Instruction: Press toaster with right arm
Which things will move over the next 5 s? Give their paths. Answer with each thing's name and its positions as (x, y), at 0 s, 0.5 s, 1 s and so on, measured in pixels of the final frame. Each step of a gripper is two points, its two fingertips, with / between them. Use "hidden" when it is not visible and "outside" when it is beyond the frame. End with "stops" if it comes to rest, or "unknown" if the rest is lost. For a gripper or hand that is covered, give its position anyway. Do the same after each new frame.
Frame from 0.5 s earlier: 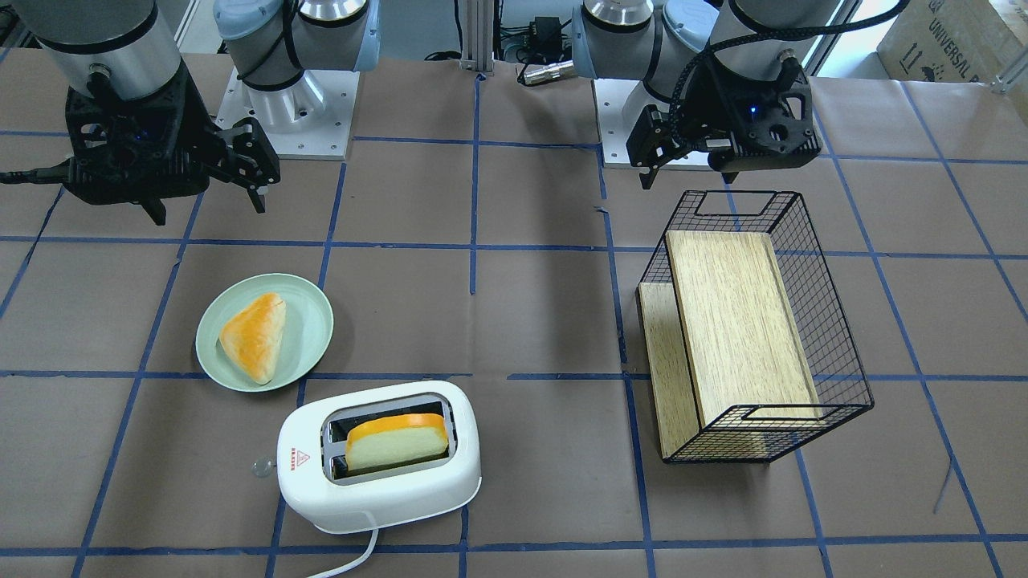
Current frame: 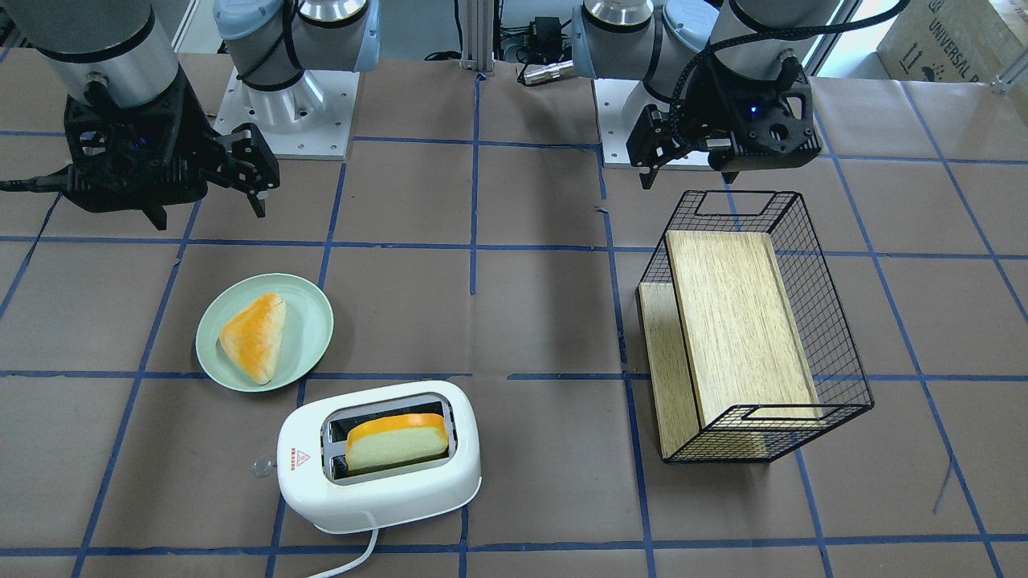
robot's right gripper: (260, 216)/(169, 227) (220, 266)/(159, 278) (204, 348)/(203, 348) (231, 433)/(231, 433) (232, 468)/(232, 468) (248, 467)/(247, 467) (259, 462)/(259, 462) (265, 466)/(265, 466) (271, 470)/(270, 470) (268, 472)/(267, 472) (201, 482)/(159, 493)

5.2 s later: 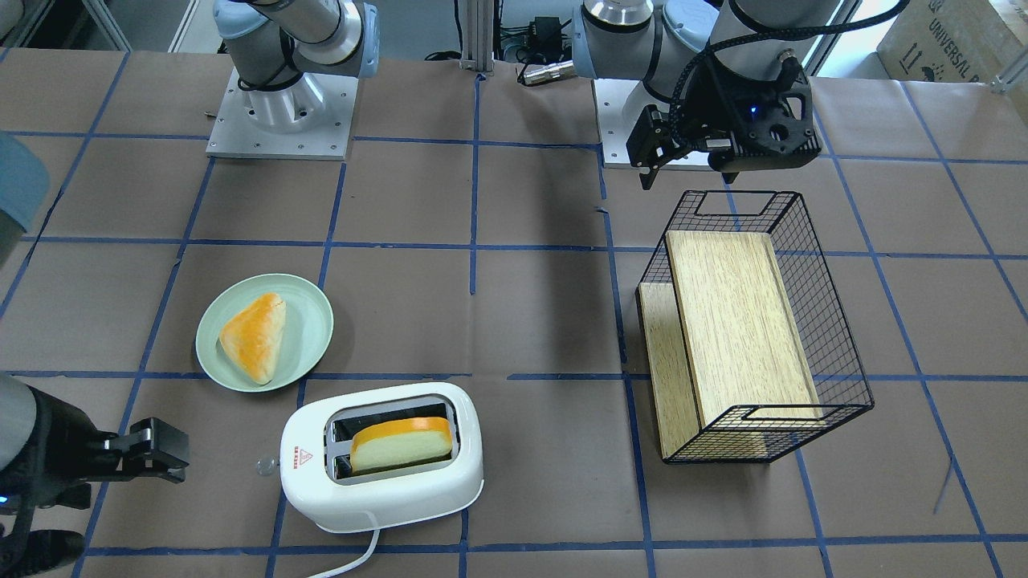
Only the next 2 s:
robot's right gripper: (178, 472)/(94, 494) (185, 336)/(67, 366) (241, 233)/(140, 257) (251, 184)/(162, 200) (232, 184)/(141, 198)

